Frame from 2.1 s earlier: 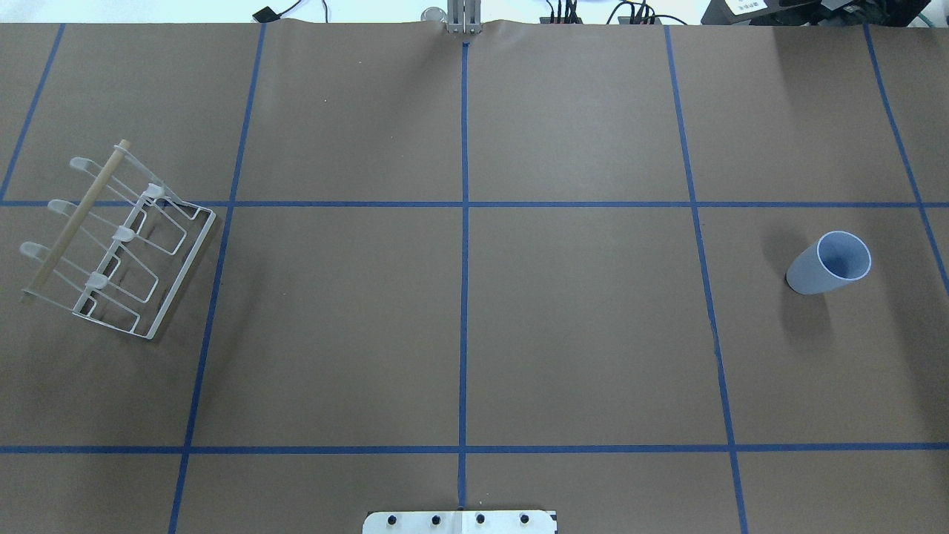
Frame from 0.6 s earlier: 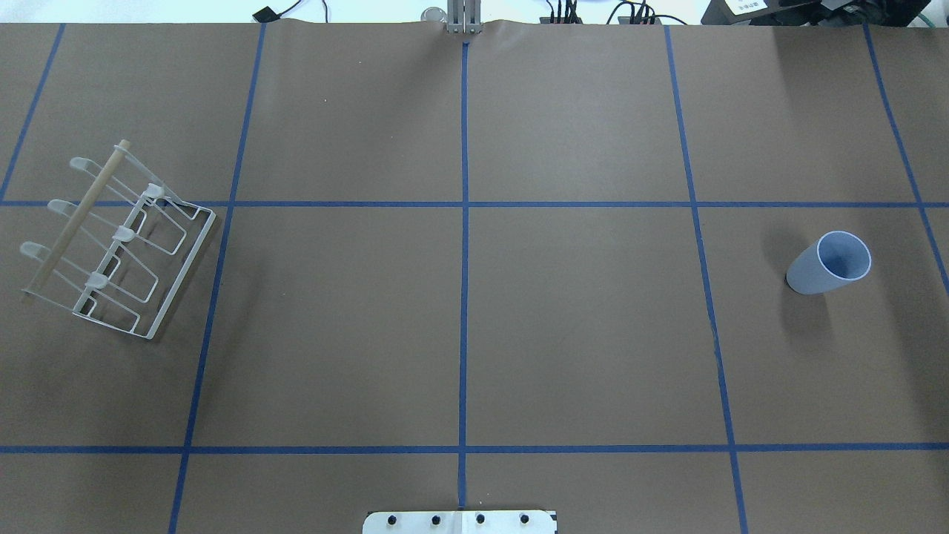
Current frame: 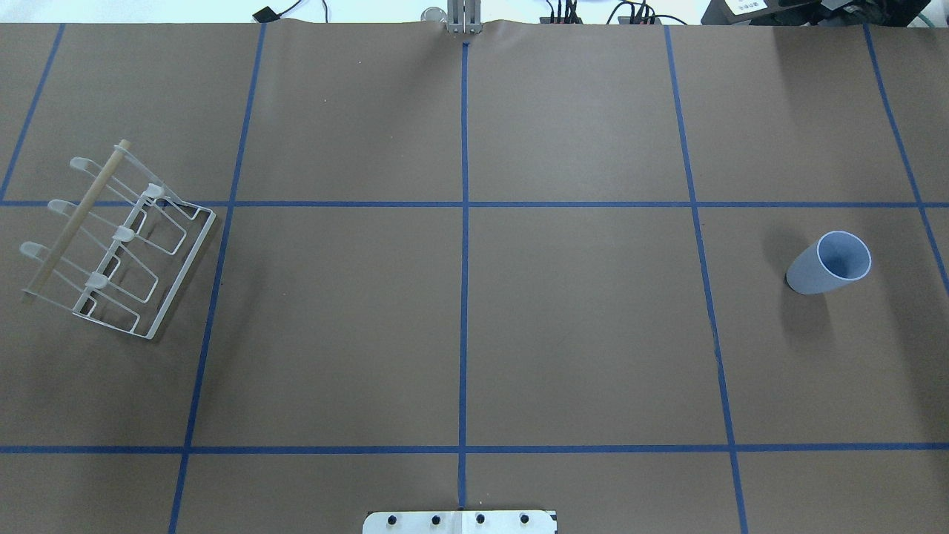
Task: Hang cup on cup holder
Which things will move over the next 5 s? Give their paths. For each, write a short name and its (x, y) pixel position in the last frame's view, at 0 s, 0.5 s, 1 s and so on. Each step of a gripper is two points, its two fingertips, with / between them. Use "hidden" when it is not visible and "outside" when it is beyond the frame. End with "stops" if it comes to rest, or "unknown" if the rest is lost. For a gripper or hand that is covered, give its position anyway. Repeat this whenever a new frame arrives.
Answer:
robot's right gripper: outside outside outside outside outside outside (869, 182)/(917, 175) (849, 212)/(897, 206) (839, 234)/(887, 228) (836, 246)/(883, 240) (835, 255)/(881, 250)

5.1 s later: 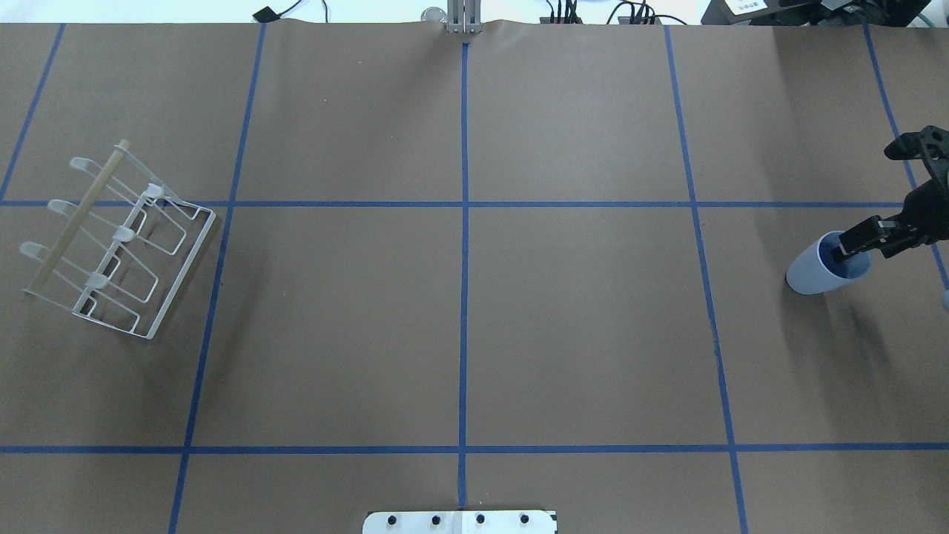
light blue cup: (829, 263) (829, 263) (812, 245) (788, 215) (761, 172) (757, 158) (754, 164) (730, 192) (705, 217) (686, 237) (660, 245)
robot's left gripper: outside outside outside outside outside (81, 62)/(121, 38) (193, 79)/(225, 42) (300, 128)/(324, 78) (381, 156)/(396, 84) (463, 196)/(475, 117) (497, 226)/(513, 149)
robot's right gripper: (834, 257)/(880, 252) (843, 263)/(858, 261) (843, 256)/(845, 256) (812, 215)/(814, 215) (786, 177)/(788, 178) (785, 171)/(786, 172) (784, 175)/(785, 176) (756, 204)/(756, 206) (720, 238)/(719, 239) (697, 250)/(695, 251) (666, 249)/(664, 250)

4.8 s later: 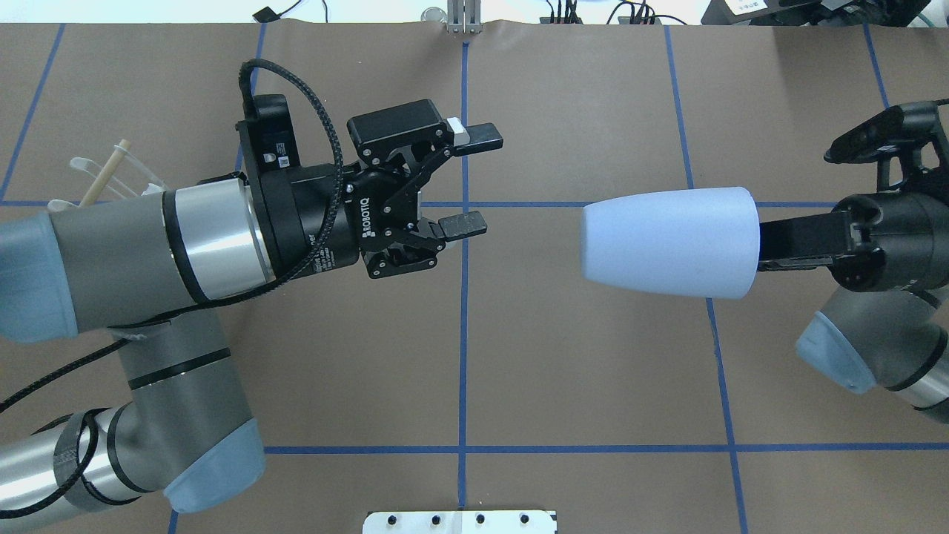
light blue cup: (672, 243) (639, 247) (633, 249) (632, 248) (634, 246) (636, 244) (638, 242) (614, 207) (554, 162) (453, 114) (337, 85)
robot's left gripper: (483, 216)/(497, 140) (515, 241)/(532, 163) (536, 267)/(557, 190) (550, 268)/(570, 188) (557, 273)/(577, 192) (573, 278)/(591, 213) (582, 274)/(597, 214) (570, 259)/(584, 198) (508, 184)/(531, 131) (412, 125)/(448, 85) (293, 77)/(340, 51)
robot's right gripper: (679, 251)/(677, 252) (647, 255)/(646, 255) (643, 258)/(642, 259) (641, 257)/(640, 258) (640, 259)/(639, 260) (636, 256)/(635, 257) (651, 238)/(629, 252) (703, 208)/(672, 231) (738, 112)/(738, 140) (824, 62)/(863, 68) (918, 118)/outside

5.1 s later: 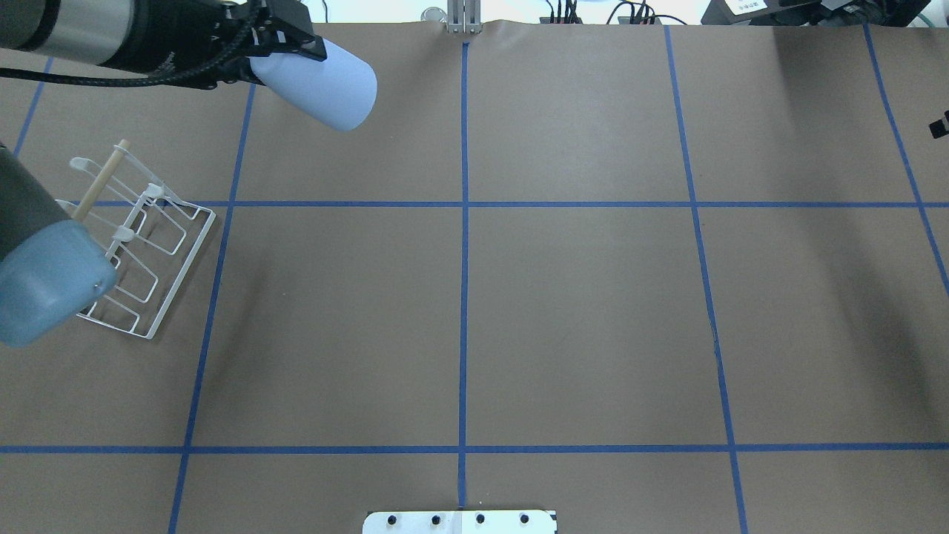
light blue cup: (314, 80) (228, 109) (148, 136) (144, 136) (150, 144) (144, 161) (136, 172) (139, 177) (154, 192) (174, 213) (172, 215)
robot's left gripper: (270, 74)/(318, 53) (175, 99)/(230, 96) (102, 107)/(161, 116) (107, 106)/(161, 119) (116, 109)/(168, 121) (108, 132)/(159, 143) (101, 143)/(151, 153) (104, 150)/(154, 160) (100, 153)/(160, 166) (57, 146)/(125, 161) outside
robot's right gripper: (934, 131)/outside outside outside outside outside outside outside outside outside outside outside

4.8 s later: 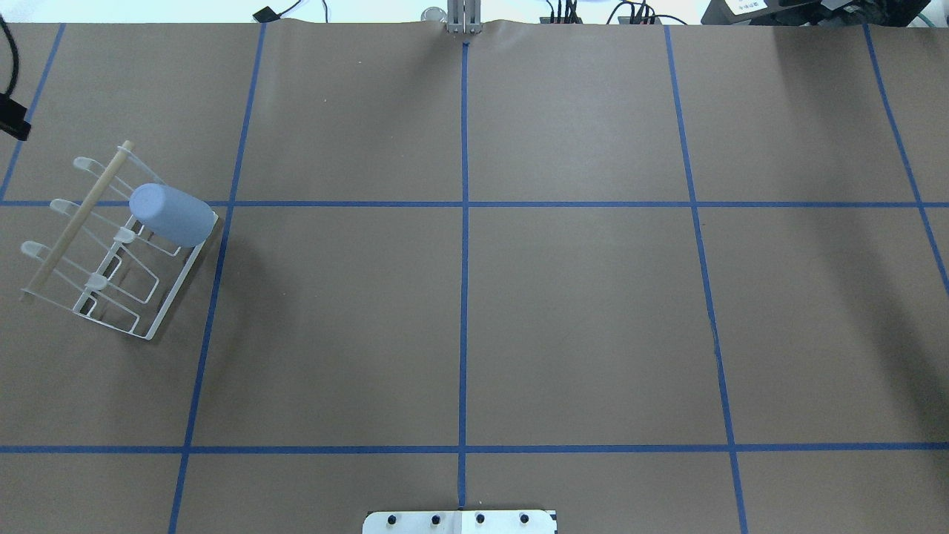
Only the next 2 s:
robot's left gripper: outside/(23, 133) outside outside outside outside

